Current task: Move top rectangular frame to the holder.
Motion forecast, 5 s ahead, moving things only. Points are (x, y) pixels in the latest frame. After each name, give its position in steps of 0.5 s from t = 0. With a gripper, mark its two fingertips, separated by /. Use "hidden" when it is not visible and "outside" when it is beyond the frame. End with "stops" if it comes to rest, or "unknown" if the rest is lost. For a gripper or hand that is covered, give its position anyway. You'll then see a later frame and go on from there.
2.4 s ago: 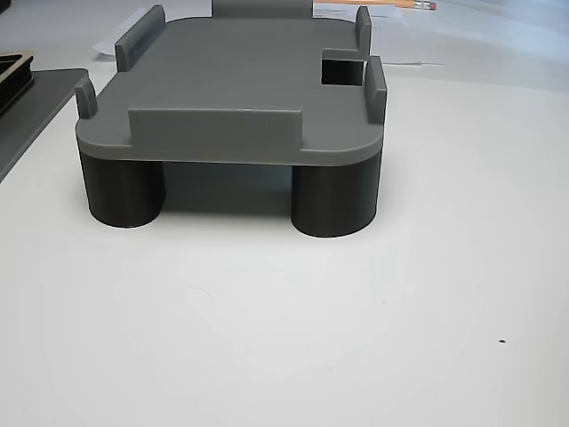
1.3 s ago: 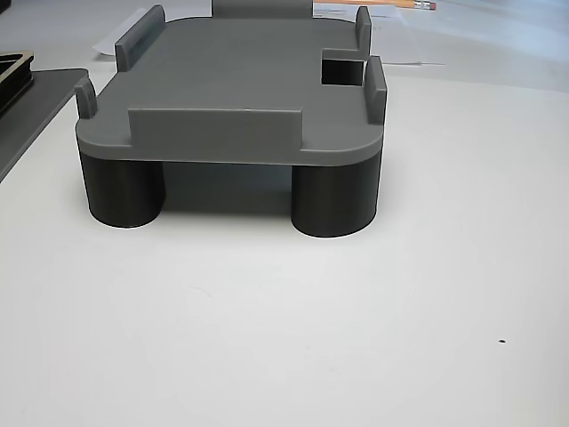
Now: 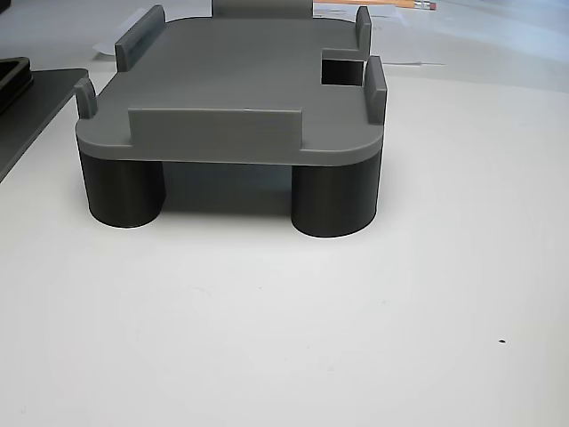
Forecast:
rectangular frame with tan backing: hidden hidden (72, 4) (153, 13) (233, 23) (246, 32) (243, 41) (242, 49) (242, 56) (242, 64) (242, 67)
black robot gripper: outside outside outside outside (112, 69)/(134, 63) (109, 74)/(132, 67) (105, 79)/(128, 73) outside outside outside outside

